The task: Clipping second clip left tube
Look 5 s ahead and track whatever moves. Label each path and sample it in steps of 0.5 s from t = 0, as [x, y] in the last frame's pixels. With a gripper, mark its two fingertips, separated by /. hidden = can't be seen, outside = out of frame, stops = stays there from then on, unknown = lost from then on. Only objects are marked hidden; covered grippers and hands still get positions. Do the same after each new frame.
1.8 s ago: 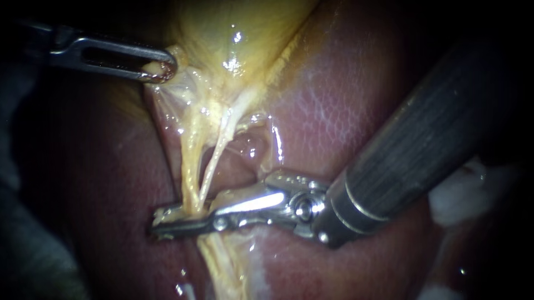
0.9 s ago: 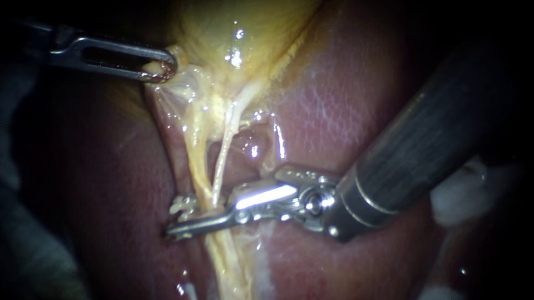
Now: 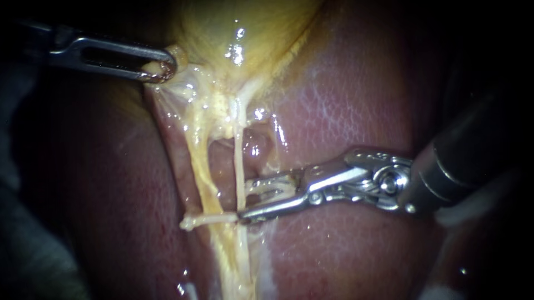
white surgical clip: [270, 193] [284, 193] [274, 194] [265, 195] [254, 196] [249, 194] [247, 190] [229, 199] [203, 214] [193, 219] [199, 220]
right gripper: [247, 183]/[239, 217] [259, 182]/[254, 216] [250, 183]/[244, 217] [240, 183]/[233, 219] [229, 185]/[222, 220] [226, 182]/[218, 215] [224, 178]/[217, 211] [205, 188]/[199, 223] [180, 203]/[176, 239] [170, 208]/[166, 245] [175, 208]/[171, 246]

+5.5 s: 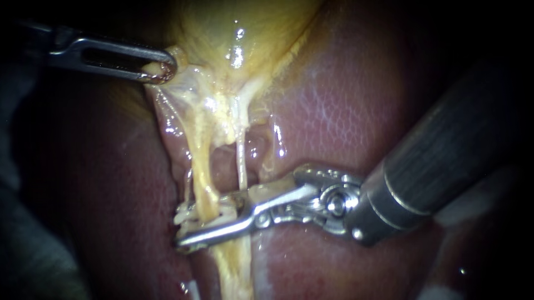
white surgical clip: [205, 220] [205, 221] [222, 203] [247, 199] [267, 186] [259, 186] [252, 188] [242, 192] [214, 203] [199, 210] [190, 223]
right gripper: [179, 208]/[176, 247] [180, 208]/[177, 247] [197, 193]/[190, 227] [222, 186]/[215, 222] [241, 176]/[240, 212] [235, 175]/[233, 210] [227, 177]/[226, 211] [217, 179]/[215, 214] [189, 189]/[187, 227] [173, 196]/[174, 236] [162, 210]/[163, 251]

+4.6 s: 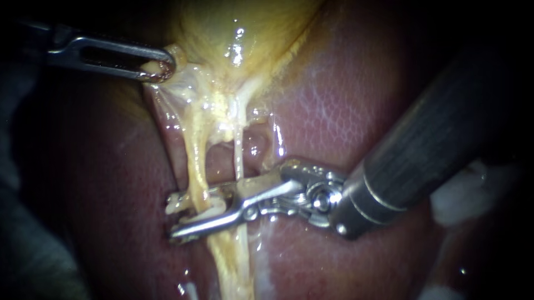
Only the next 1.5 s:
white surgical clip: [196, 212] [188, 226] [185, 226] [183, 227]
right gripper: [169, 197]/[171, 238] [160, 214]/[161, 254] [155, 219]/[154, 246] [153, 225]/[152, 238]

